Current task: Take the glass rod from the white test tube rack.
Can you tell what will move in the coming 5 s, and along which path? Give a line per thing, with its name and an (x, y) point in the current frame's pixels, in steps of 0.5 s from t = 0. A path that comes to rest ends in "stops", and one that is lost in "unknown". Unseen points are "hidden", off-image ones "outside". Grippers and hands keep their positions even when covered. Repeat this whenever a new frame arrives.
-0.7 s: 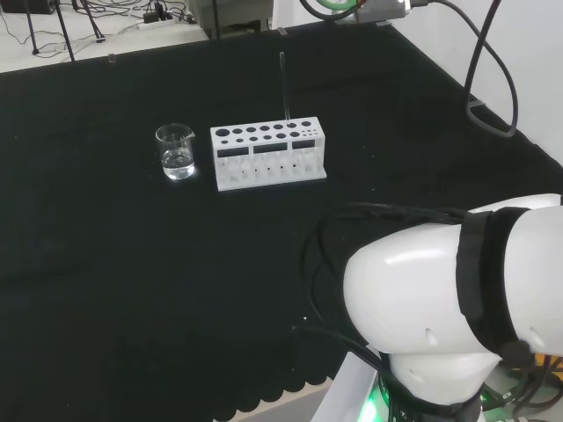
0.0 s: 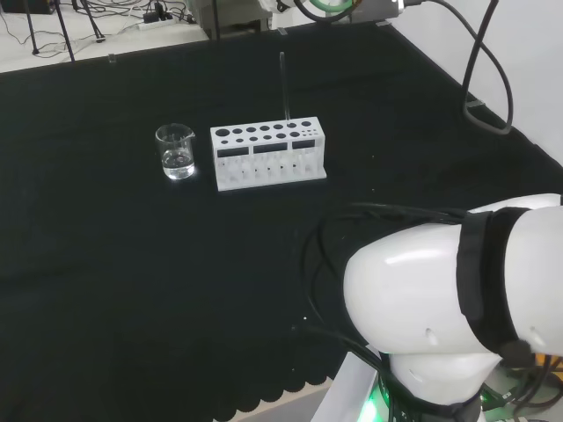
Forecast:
robot's hand: outside outside outside outside outside outside outside outside outside (287, 10) (296, 45)

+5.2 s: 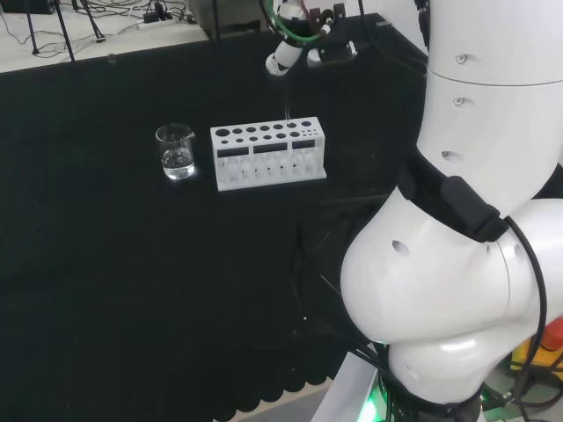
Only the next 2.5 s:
glass rod: (287, 109) (287, 109) (287, 109) (289, 107) (288, 76) (285, 24)
robot's hand: (296, 55) (301, 65) (289, 64) (290, 72) (298, 39) outside

